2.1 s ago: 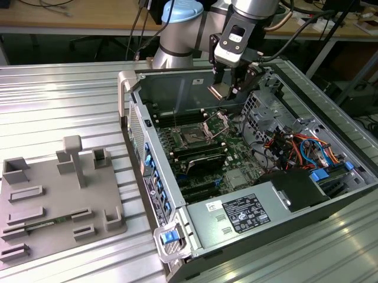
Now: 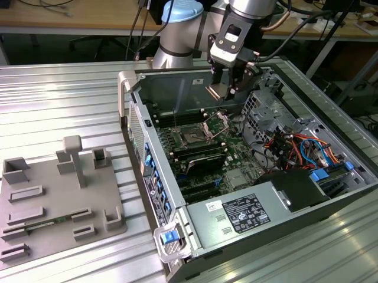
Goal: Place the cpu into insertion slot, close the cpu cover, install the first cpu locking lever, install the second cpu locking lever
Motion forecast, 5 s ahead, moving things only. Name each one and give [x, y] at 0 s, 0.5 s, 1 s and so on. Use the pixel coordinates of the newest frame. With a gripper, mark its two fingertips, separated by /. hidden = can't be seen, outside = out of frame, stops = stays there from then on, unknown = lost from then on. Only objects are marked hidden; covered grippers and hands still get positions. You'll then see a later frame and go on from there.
square CPU chip: [219, 91] [218, 91] [217, 92] [217, 92] [217, 93] [215, 96] [212, 100] [209, 107] stops
gripper: [228, 97]/[216, 84] [227, 97]/[216, 84] [227, 97]/[216, 84] [227, 98]/[216, 85] [227, 99]/[215, 86] [224, 102]/[214, 89] [223, 104]/[213, 91] [219, 112]/[210, 99] stops

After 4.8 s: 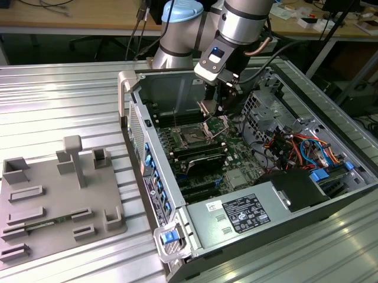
square CPU chip: [209, 107] [209, 107] [208, 107] [208, 108] [206, 108] [203, 108] [201, 109] [199, 109] [198, 112] [197, 114] [196, 117]
gripper: [218, 113]/[210, 100] [218, 113]/[210, 100] [218, 113]/[210, 100] [218, 114]/[209, 101] [218, 114]/[209, 101] [215, 113]/[207, 100] [212, 115]/[204, 102] [208, 114]/[200, 102] [207, 117]/[199, 105] [205, 120]/[198, 108] [204, 123]/[197, 111]

